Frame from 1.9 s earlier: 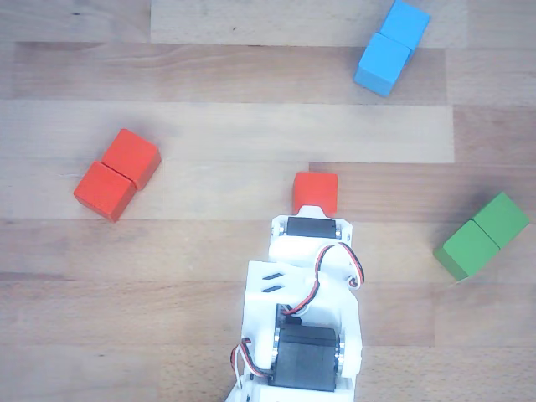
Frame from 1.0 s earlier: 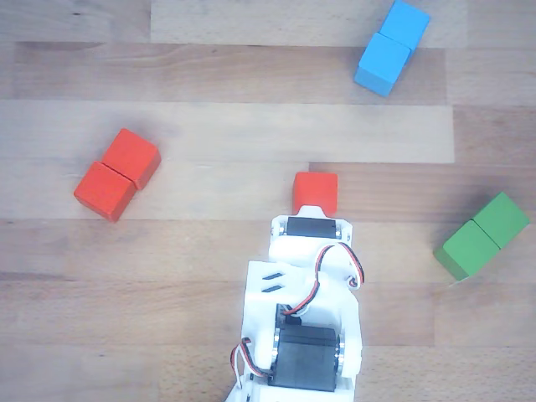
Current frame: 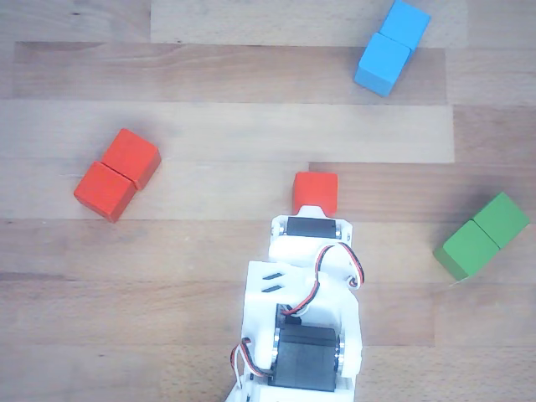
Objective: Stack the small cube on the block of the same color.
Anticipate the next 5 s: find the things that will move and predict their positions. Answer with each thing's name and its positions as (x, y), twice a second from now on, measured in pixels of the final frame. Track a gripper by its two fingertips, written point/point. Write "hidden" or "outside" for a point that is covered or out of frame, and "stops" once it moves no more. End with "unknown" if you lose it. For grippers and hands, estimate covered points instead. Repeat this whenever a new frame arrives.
white robot gripper: (311, 209)/(310, 219) (317, 178)/(316, 189) (323, 147)/(322, 159) (315, 142)/(314, 161) (308, 138)/(307, 168) (305, 135)/(305, 192) (303, 141)/(304, 214) (317, 142)/(313, 219) (320, 149)/(311, 224) (319, 158)/(305, 229) (319, 167)/(301, 234)

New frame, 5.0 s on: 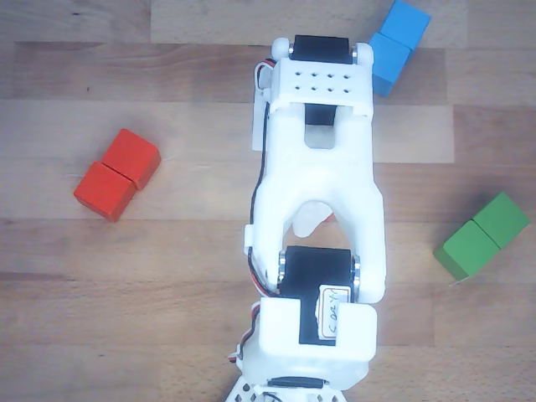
small red cube: (315, 199) (314, 204) (315, 206) hidden hidden hidden (113, 182) (114, 168) (115, 160) hidden hidden
white robot gripper: (319, 167)/(301, 234) (319, 182)/(299, 230) (321, 187)/(300, 228) (325, 164)/(306, 205) (268, 134)/(260, 177) (174, 133)/(180, 178) (103, 162)/(116, 206) (104, 149)/(116, 192) (108, 139)/(118, 182) (113, 135)/(123, 177) (118, 131)/(127, 173)

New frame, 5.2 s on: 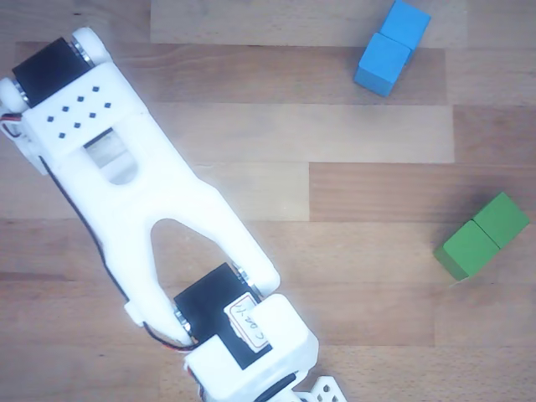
white robot gripper: (121, 130)/(129, 171) (115, 118)/(129, 171) (110, 109)/(129, 171) (152, 93)/(167, 156) (261, 63)/(262, 126) (320, 51)/(314, 105) (308, 63)/(309, 98) (307, 100)/(307, 113) (305, 177)/(305, 187) (304, 205)/(304, 216) (304, 208)/(304, 219)

